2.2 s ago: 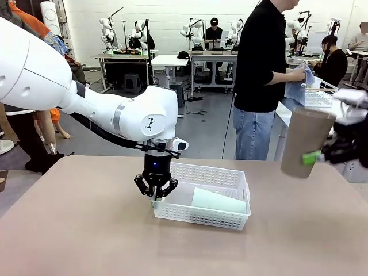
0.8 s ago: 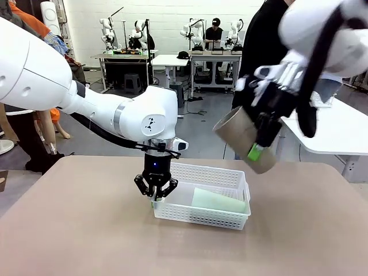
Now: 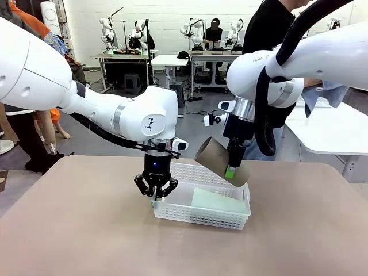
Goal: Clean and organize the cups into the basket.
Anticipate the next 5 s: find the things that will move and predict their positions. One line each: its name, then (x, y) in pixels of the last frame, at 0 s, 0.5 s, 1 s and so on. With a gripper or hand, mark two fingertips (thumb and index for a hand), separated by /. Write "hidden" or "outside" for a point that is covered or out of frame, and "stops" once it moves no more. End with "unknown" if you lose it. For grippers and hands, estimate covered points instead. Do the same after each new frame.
brown cup: (221, 162) (219, 168) (219, 173) (219, 177) (219, 180) (218, 182) (216, 184) (214, 186) stops
blue cloth: (324, 92) (316, 88) (312, 84) (311, 79) (311, 76) (312, 78) hidden hidden hidden (317, 87) (318, 90)
hand on the left: (323, 76)/(327, 81) outside outside outside outside outside outside outside outside (320, 64)/(326, 70) (329, 69)/(334, 75)
robot's right gripper: (226, 168)/(228, 177) (221, 174)/(222, 182) (223, 181)/(226, 190) (223, 185)/(227, 194) (223, 185)/(227, 195) (223, 185)/(227, 195) (224, 174)/(227, 185) (225, 162)/(227, 172) (259, 153)/(269, 168) (319, 155)/(335, 176) (327, 178)/(337, 195)

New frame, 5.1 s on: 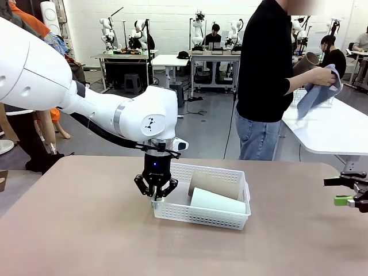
brown cup: (304, 65) (306, 88) (313, 121) (288, 195) stops
blue cloth: (318, 91) (308, 97) (306, 100) (308, 101) (304, 101) (292, 97) (281, 92) (282, 91) (292, 90) (306, 98) (310, 101)
hand on the left: (331, 70)/(336, 76) (317, 63)/(328, 74) (322, 113)/(332, 120) (306, 171)/(294, 183) (298, 168)/(281, 177) (294, 120)/(287, 127) (290, 71)/(293, 76) (294, 70)/(297, 74) (308, 67)/(314, 71) (329, 61)/(335, 65) (348, 64)/(352, 68)
hand on the right: outside (306, 72)/(312, 78) (314, 80)/(320, 86) (314, 80)/(319, 87) (309, 79)/(315, 86) (299, 74)/(304, 77) (289, 69)/(293, 69) (291, 68)/(296, 67) (298, 66)/(304, 66) (304, 72)/(310, 71) (312, 71)/(317, 71)
robot's right gripper: (325, 182)/(335, 199) (323, 184)/(332, 201) (324, 184)/(333, 201) (324, 184)/(333, 201) (324, 184)/(333, 201) (320, 198)/(331, 219) (308, 209)/(320, 230) (296, 206)/(305, 225) (287, 202)/(296, 219) (278, 202)/(286, 219) (274, 205)/(280, 214)

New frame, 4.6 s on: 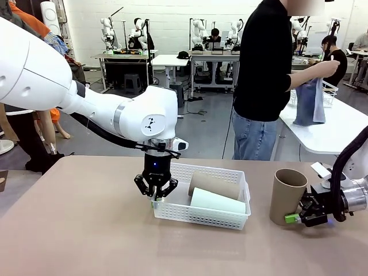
brown cup: (287, 197) (288, 197) (294, 188) (317, 145) (320, 139) (308, 132) (272, 124) (242, 159) (231, 170) (225, 176) (222, 179)
blue cloth: (309, 100) (316, 103) (338, 112) hidden hidden hidden hidden (333, 124) stops
hand on the left: (333, 60)/(339, 63) (352, 70)/(356, 74) (366, 96)/(366, 103) (356, 116)/(354, 125) outside outside (346, 126)/(346, 132) (346, 122)/(341, 127) outside outside outside
hand on the right: (305, 73)/(311, 72) (316, 73)/(322, 73) (334, 81)/(342, 81) outside outside outside outside outside outside outside outside
robot's right gripper: (277, 202)/(286, 219) (274, 208)/(276, 211) (277, 200)/(285, 214) (299, 157)/(307, 169) (304, 146)/(312, 157) (303, 143)/(312, 155) (268, 141)/(276, 153) (244, 175)/(253, 185) (235, 184)/(243, 194) (229, 187)/(236, 196) (227, 188)/(235, 197)

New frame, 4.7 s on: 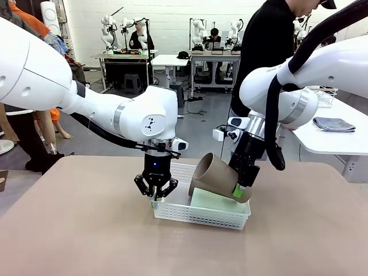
hand on the left: outside outside (279, 143)/(275, 148) (275, 146)/(275, 151) (269, 152)/(274, 156) stops
robot's right gripper: (228, 187)/(235, 197) (227, 187)/(235, 197) (227, 187)/(236, 200) (227, 179)/(236, 192) (265, 138)/(275, 155) (340, 141)/(358, 164) (353, 163)/(367, 185) (354, 164)/outside (354, 164)/outside (354, 164)/outside (361, 171)/outside

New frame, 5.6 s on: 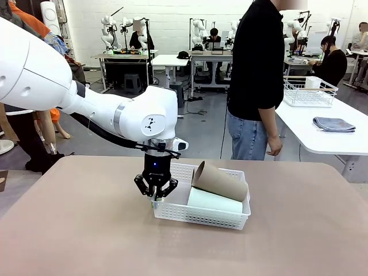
white plastic basket: (202, 197) (202, 197) (202, 197) (164, 196) (116, 196) (82, 199) (82, 197) (79, 198) (67, 199) (56, 201) (56, 201)
mint green cup: (214, 203) (214, 203) (214, 203) (176, 205) (127, 207) (91, 210) (92, 209) (89, 209) (78, 208) (68, 208) (68, 208)
brown cup: (216, 185) (216, 185) (216, 185) (181, 186) (139, 187) (105, 187) (106, 186) (103, 186) (90, 186) (79, 186) (79, 186)
brown cup: (219, 182) (219, 182) (219, 182) (183, 183) (138, 184) (103, 186) (103, 185) (101, 185) (87, 183) (76, 182) (76, 183)
hand on the left: (267, 153)/(274, 156) (267, 153)/(274, 156) (268, 153)/(275, 156) (268, 153)/(275, 157) (269, 153)/(276, 157) (270, 154)/(277, 157) (270, 154)/(277, 158) (271, 155)/(278, 158) (275, 155)/(282, 158) stops
robot's left gripper: (155, 207)/(154, 207) (155, 207)/(154, 207) (155, 207)/(154, 207) (149, 206)/(148, 206) (65, 206)/(63, 205) (26, 210)/(25, 210) (26, 208)/(25, 208) (24, 208)/(22, 208) (1, 210)/outside (14, 213)/outside (12, 211)/outside

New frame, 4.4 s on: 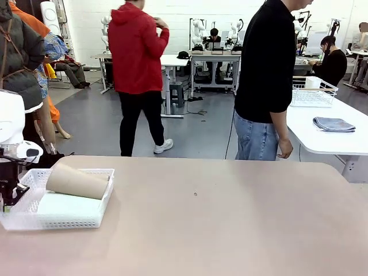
hand on the left: (278, 155)/(285, 158) (275, 155)/(282, 158) (273, 155)/(280, 158) (270, 155)/(277, 158) (267, 156)/(274, 159) (268, 156)/(275, 159) (270, 155)/(277, 158) (271, 156)/(278, 159) stops
robot's left gripper: (8, 213)/outside (11, 211)/outside (16, 206)/outside (5, 159)/outside outside outside outside outside outside stops

